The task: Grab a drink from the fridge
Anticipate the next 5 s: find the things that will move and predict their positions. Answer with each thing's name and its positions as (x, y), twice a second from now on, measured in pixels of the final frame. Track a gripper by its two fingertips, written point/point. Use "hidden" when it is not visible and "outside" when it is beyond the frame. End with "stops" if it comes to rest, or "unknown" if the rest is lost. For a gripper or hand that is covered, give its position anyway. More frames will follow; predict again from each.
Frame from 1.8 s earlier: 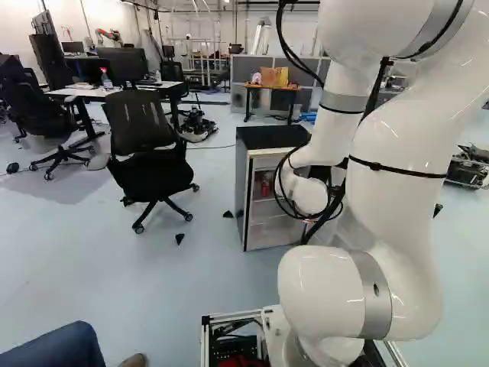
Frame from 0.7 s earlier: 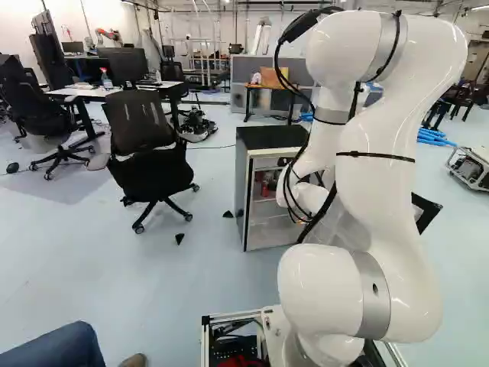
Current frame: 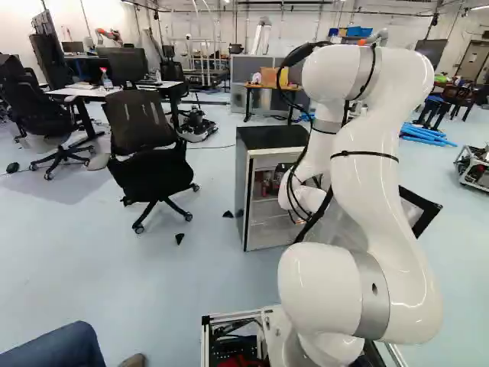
robot's right gripper: (268, 189)/(292, 189) (266, 190)/(290, 189) (267, 192)/(289, 191) (266, 191)/(288, 189) (268, 190)/(289, 189) (268, 191)/(288, 189) (270, 190)/(285, 189) (270, 190)/(284, 189) (270, 188)/(284, 187) stops

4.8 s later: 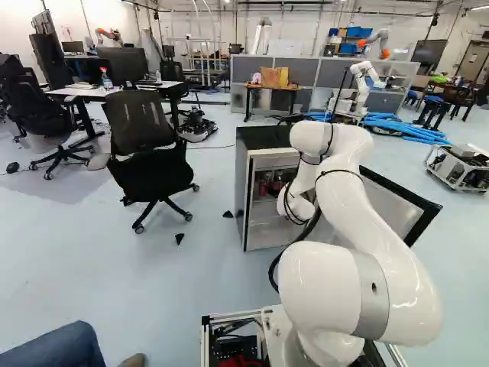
red soda can: (276, 187) (276, 187) (276, 186) (278, 184) (280, 183) (281, 184) (282, 185) (283, 187) (285, 183) (288, 179) (290, 175)
robot's right gripper: (267, 187)/(281, 186) (268, 187)/(279, 185) (270, 185)/(277, 184) (272, 183)/(279, 182) (275, 183)/(282, 182) (276, 183)/(284, 182) (276, 183)/(285, 183) (276, 184)/(286, 184) (279, 182)/(289, 181) (282, 177)/(292, 177) (283, 171)/(294, 170)

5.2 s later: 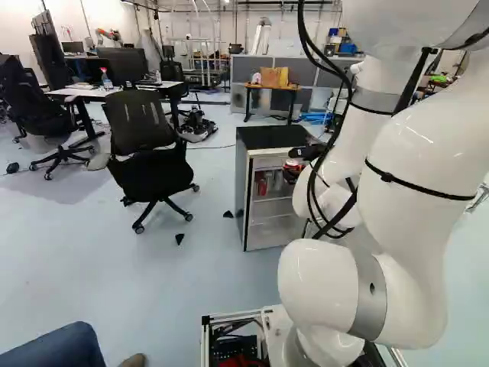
red soda can: (290, 172) (291, 164) (290, 155) (289, 146) (287, 138) (284, 136) (282, 136) stops
robot's right gripper: (284, 168)/(294, 167) (284, 159)/(295, 158) (283, 151)/(294, 150) (281, 142)/(292, 141) (280, 135)/(290, 133) (277, 132)/(287, 130) (275, 134)/(284, 132) (273, 134)/(282, 132) (268, 136)/(290, 131) (270, 139)/(295, 134) (283, 141)/(310, 137)

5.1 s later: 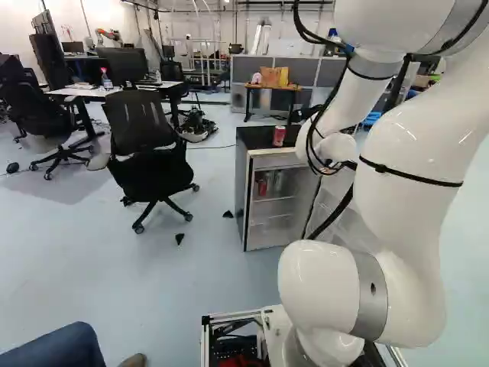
robot's right gripper: (286, 142)/(314, 138) (304, 146)/(334, 146) (318, 149)/(350, 152) (331, 151)/(364, 157) (341, 155)/(374, 165) (350, 158)/(383, 170) (359, 156)/(392, 170) (367, 157)/(399, 174) (373, 162)/(403, 179) (371, 167)/(400, 185) (370, 168)/(400, 186)

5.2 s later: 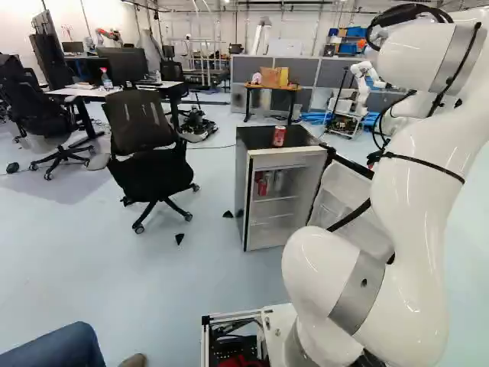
black mini fridge door: (363, 222) (363, 222) (361, 222) (357, 225) (349, 227) (338, 229) (325, 230) (312, 228) (302, 226) (295, 222) (293, 218)
robot's right gripper: (369, 169)/(399, 187) (366, 172)/(397, 191) (364, 175)/(395, 194) (362, 177)/(393, 196) (358, 179)/(390, 199) (351, 181)/(383, 201) (342, 183)/(375, 203) (332, 184)/(364, 203) (321, 185)/(354, 204) (310, 186)/(343, 203) (298, 184)/(330, 199)

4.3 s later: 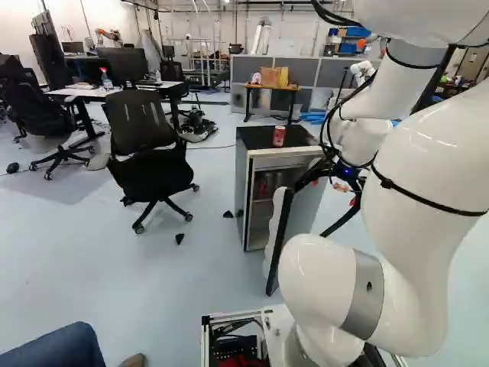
black mini fridge door: (296, 223) (294, 219) (291, 216) (288, 212) (287, 208) (287, 204) stops
robot's right gripper: (314, 186)/(347, 204) (303, 185)/(335, 201) (291, 183)/(323, 196) (283, 178)/(314, 190) (279, 174)/(308, 184) (275, 169)/(303, 179) (274, 169)/(302, 178) (275, 166)/(303, 175) (276, 165)/(304, 174) (278, 169)/(307, 178) (277, 160)/(307, 168)

